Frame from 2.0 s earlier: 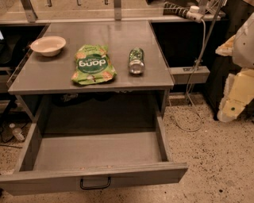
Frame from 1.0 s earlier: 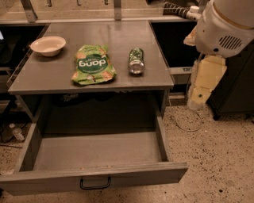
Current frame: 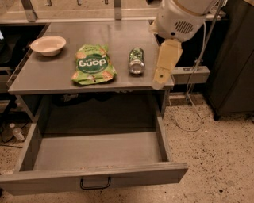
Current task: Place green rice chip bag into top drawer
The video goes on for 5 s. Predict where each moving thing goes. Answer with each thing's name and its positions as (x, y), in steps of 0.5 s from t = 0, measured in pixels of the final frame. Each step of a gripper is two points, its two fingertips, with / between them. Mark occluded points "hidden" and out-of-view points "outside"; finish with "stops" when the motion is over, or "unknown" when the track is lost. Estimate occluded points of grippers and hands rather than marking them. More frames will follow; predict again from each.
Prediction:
robot gripper: (158, 87)/(150, 30) (137, 77)/(132, 26) (129, 76)/(127, 26) (116, 72)/(113, 27) (109, 71)/(106, 28) (103, 73)/(102, 33) (100, 72)/(100, 36) (100, 71)/(99, 37) (98, 73)/(98, 41) (96, 74)/(96, 42) (96, 75)/(96, 43)

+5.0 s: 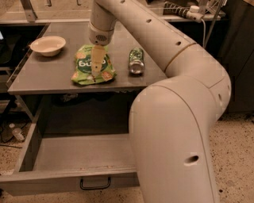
green rice chip bag: (93, 65) (93, 65) (93, 65) (93, 64) (92, 63) (93, 62) (93, 61) (91, 62) (92, 67) (92, 74) (92, 80)
robot gripper: (96, 75)/(96, 43) (96, 85)/(98, 53) (96, 84)/(98, 54) (95, 81)/(97, 57) (95, 79)/(97, 62) (95, 77)/(96, 64) (95, 75)/(96, 65) (92, 76)/(94, 66) (93, 80)/(95, 71) (93, 87)/(94, 77) (93, 92)/(94, 82)

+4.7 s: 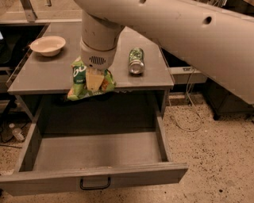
green rice chip bag: (91, 79) (92, 81) (92, 96) (91, 112) (89, 120) (86, 129) (83, 140) (81, 145) (82, 141) stops
robot gripper: (92, 91)/(94, 81) (94, 93)/(95, 83) (93, 110)/(95, 100) (93, 127)/(95, 117) (91, 135)/(93, 125) (87, 145)/(90, 134) (84, 154)/(86, 144) (82, 159)/(84, 149) (83, 155)/(86, 145) (84, 152)/(87, 144) (85, 153)/(88, 145)

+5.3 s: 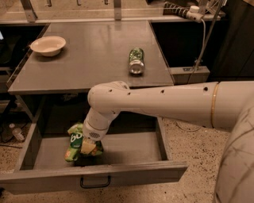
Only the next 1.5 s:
green rice chip bag: (84, 142) (84, 145) (84, 148) (83, 149)
robot gripper: (85, 154)/(88, 145) (84, 159)/(89, 142) (83, 165)/(89, 138) (82, 169)/(90, 136)

